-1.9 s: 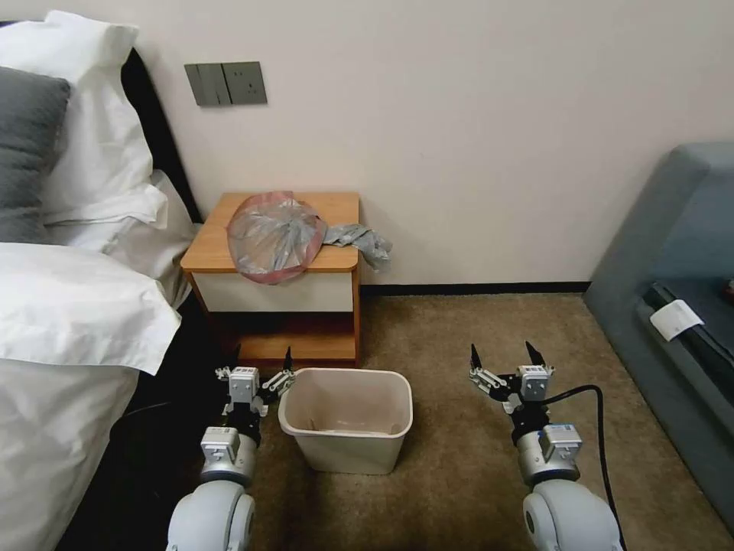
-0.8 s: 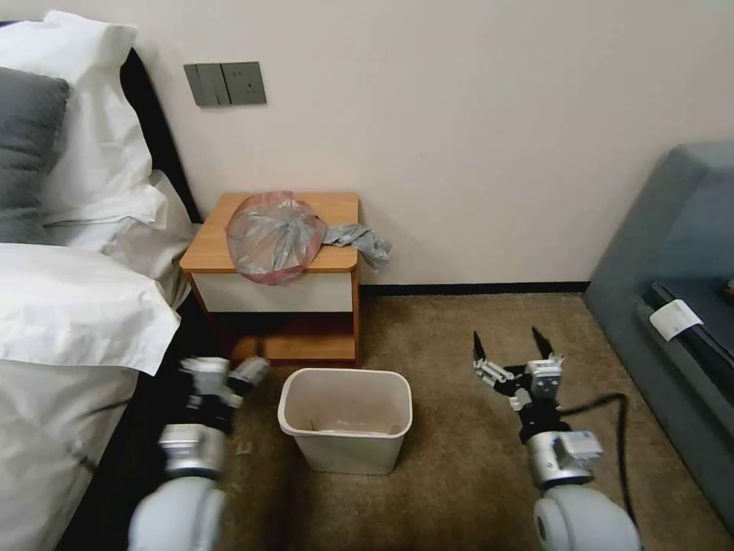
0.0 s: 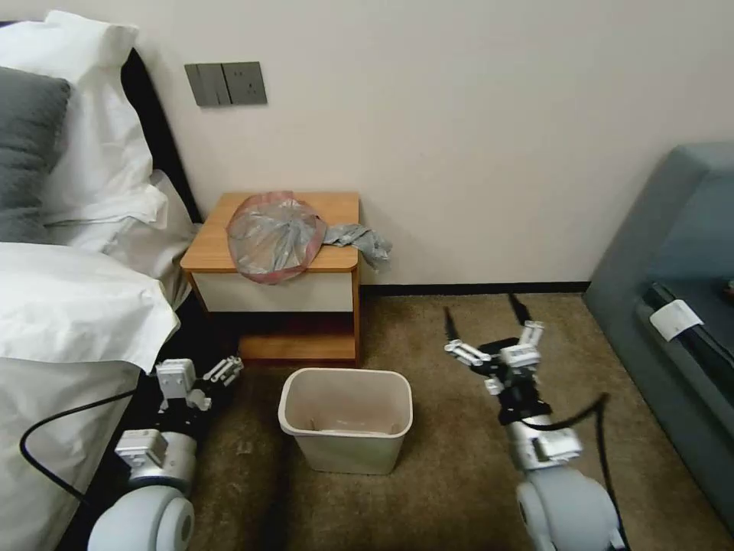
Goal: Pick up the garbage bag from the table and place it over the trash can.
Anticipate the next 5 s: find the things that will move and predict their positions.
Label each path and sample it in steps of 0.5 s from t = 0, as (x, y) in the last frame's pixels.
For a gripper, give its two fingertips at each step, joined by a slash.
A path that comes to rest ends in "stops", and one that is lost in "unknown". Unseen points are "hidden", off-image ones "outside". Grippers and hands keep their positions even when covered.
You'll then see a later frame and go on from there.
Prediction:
gray garbage bag with red rim: (292, 238) (292, 238) (292, 238) (292, 238) (292, 238) (290, 237) (292, 238) (303, 242) (303, 256) (291, 287) (292, 357)
robot's left gripper: (183, 334)/(236, 331) (188, 348)/(240, 344) (190, 351)/(242, 347) (195, 354)/(246, 350) (200, 359)/(251, 355) (205, 360)/(256, 356) (205, 360)/(256, 356) (177, 342)/(232, 334) (160, 315)/(220, 306) (161, 313)/(221, 304) (165, 311)/(226, 304)
robot's right gripper: (512, 296)/(451, 310) (437, 266)/(403, 302) (404, 239)/(382, 275) (386, 233)/(367, 269) (379, 219)/(362, 254) (371, 229)/(363, 247) (369, 241)/(368, 241) (383, 248)/(383, 248) (380, 283)/(380, 284) (370, 313)/(370, 314) (365, 351)/(365, 352)

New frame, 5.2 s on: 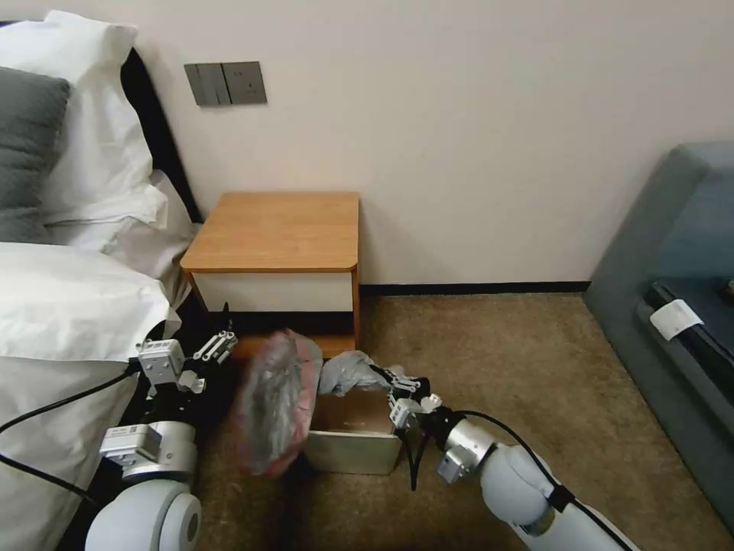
gray garbage bag with red rim: (297, 396) (297, 405) (309, 418) (310, 433) (306, 430) (296, 430) (278, 420) (276, 412) (283, 416) (284, 422) (303, 423)
robot's left gripper: (165, 311)/(226, 304) (169, 311)/(230, 304) (184, 317)/(241, 312) (213, 325)/(266, 321) (227, 332)/(278, 329) (234, 333)/(284, 331) (243, 337)/(292, 335) (251, 339)/(299, 337) (230, 348)/(282, 340) (252, 392)/(299, 385) (269, 396)/(312, 385)
robot's right gripper: (372, 368)/(372, 368) (378, 380)/(377, 381) (404, 363)/(393, 391) (420, 354)/(398, 399) (413, 340)/(389, 379) (396, 360)/(367, 395) (403, 368)/(374, 402) (415, 350)/(384, 384) (437, 326)/(400, 357) (458, 333)/(420, 365) (459, 336)/(421, 368)

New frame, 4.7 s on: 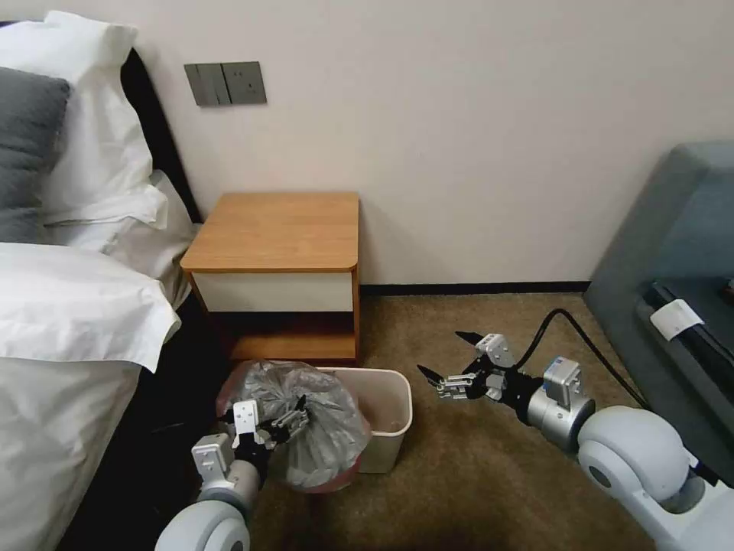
gray garbage bag with red rim: (296, 425) (307, 421) (308, 422) (310, 421) (312, 418) (311, 417) (309, 419) (307, 407) (301, 386) stops
beige plastic trash can: (345, 419) (345, 419) (345, 419) (345, 419) (345, 419) (344, 419) (345, 422) (342, 402) (340, 374) (341, 367) (342, 368)
robot's left gripper: (258, 403)/(303, 394) (251, 391)/(294, 378) (260, 407)/(302, 395) (249, 390)/(294, 378) (256, 406)/(300, 397) (267, 403)/(293, 397) (289, 411)/(294, 410) (285, 403)/(290, 402) (276, 355)/(282, 354) stops
robot's right gripper: (458, 334)/(421, 366) (460, 337)/(423, 369) (462, 341)/(425, 374) (465, 345)/(427, 377) (463, 349)/(426, 380) (468, 349)/(430, 380) (469, 348)/(432, 379) (460, 338)/(420, 369) (375, 331)/(327, 367) (345, 351)/(299, 375) (352, 345)/(308, 365)

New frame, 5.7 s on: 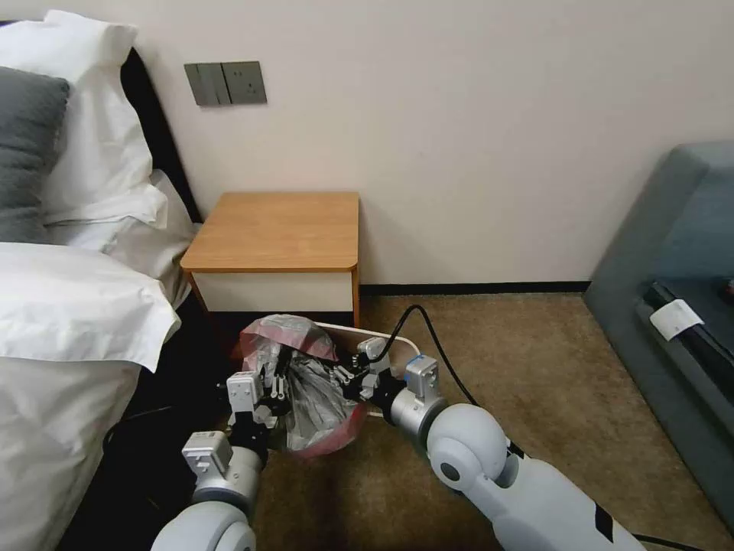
gray garbage bag with red rim: (304, 385) (302, 387) (313, 391) (321, 375) (335, 371) (330, 358) (324, 353) (326, 362) (323, 366) (333, 372) (336, 373)
beige plastic trash can: (343, 370) (343, 372) (343, 385) (353, 397) (357, 389) (346, 366) (330, 363) (335, 373) (335, 376) (344, 383) (346, 385)
robot's left gripper: (277, 354)/(284, 353) (276, 357)/(283, 356) (275, 364)/(281, 363) (284, 369)/(290, 370) (288, 357)/(295, 358) (275, 340)/(282, 341) (256, 346)/(263, 345) (269, 347)/(275, 348) (271, 349)/(277, 350) (280, 352)/(287, 353) (287, 358)/(294, 360)
robot's right gripper: (333, 352)/(320, 358) (328, 355)/(328, 355) (337, 330)/(337, 330) (367, 293)/(367, 294) (395, 300)/(395, 300) (426, 316)/(419, 323) (440, 299)/(415, 329) (389, 271)/(358, 322) (343, 278)/(319, 331) (341, 282)/(317, 334) (335, 278)/(312, 331)

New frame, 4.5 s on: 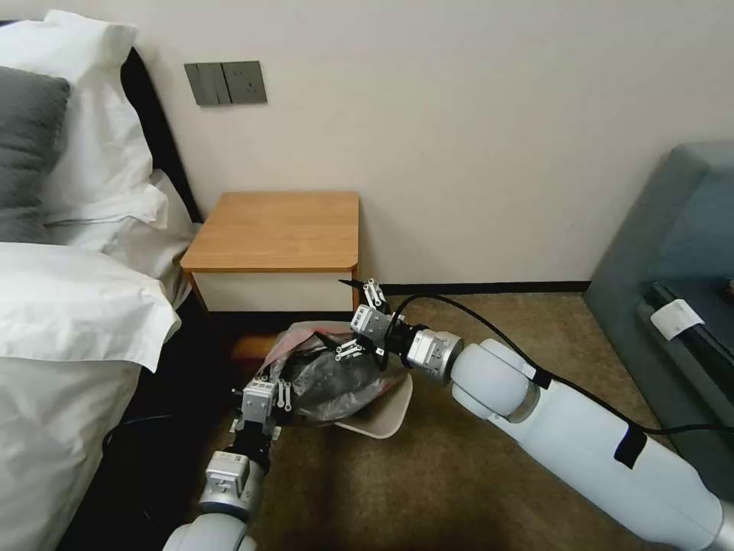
gray garbage bag with red rim: (333, 372) (336, 373) (340, 375) (344, 376) (350, 381) (344, 373) (333, 364) (295, 346) (289, 333) (288, 330) (285, 327)
beige plastic trash can: (344, 383) (346, 385) (347, 386) (349, 387) (344, 382) (341, 374) (336, 370) (308, 362) (305, 349) (303, 346) (299, 342)
robot's left gripper: (280, 352)/(287, 353) (287, 358)/(294, 360) (283, 357)/(289, 359) (284, 358)/(290, 359) (289, 355)/(295, 357) (304, 359)/(309, 362) (286, 349)/(292, 351) (238, 349)/(245, 348) (231, 341)/(237, 340) (229, 335)/(235, 334) (224, 331)/(231, 330)
robot's right gripper: (341, 282)/(317, 334) (335, 278)/(312, 331) (338, 287)/(313, 339) (341, 283)/(314, 334) (343, 277)/(317, 326) (352, 266)/(326, 311) (361, 256)/(333, 301) (405, 273)/(357, 291) (404, 300)/(360, 293) (380, 303)/(342, 294) (365, 299)/(346, 295)

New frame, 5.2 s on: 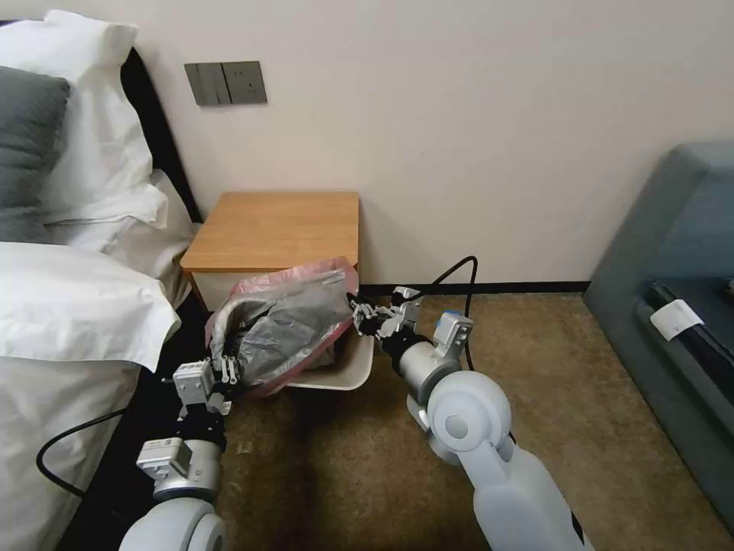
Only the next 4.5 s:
gray garbage bag with red rim: (283, 326) (280, 321) (291, 325) (303, 329) (314, 333) (324, 331) (333, 333) (334, 335) (307, 339) (315, 355)
beige plastic trash can: (297, 341) (289, 336) (298, 335) (307, 334) (315, 333) (324, 330) (333, 333) (334, 338) (309, 342) (316, 356)
robot's left gripper: (221, 330)/(228, 330) (214, 328)/(221, 327) (211, 323)/(218, 321) (223, 328)/(228, 325) (243, 336)/(248, 333) (264, 340)/(268, 336) (268, 341)/(272, 337) (265, 340)/(269, 336) (238, 341)/(243, 337) (251, 348)/(257, 347)
robot's right gripper: (358, 297)/(349, 296) (355, 296)/(355, 296) (373, 310)/(373, 310) (384, 335)/(384, 335) (396, 336)/(396, 336) (399, 340)/(399, 340) (406, 343)/(406, 343) (412, 350)/(411, 350) (448, 347)/(428, 362) (443, 282)/(401, 310)

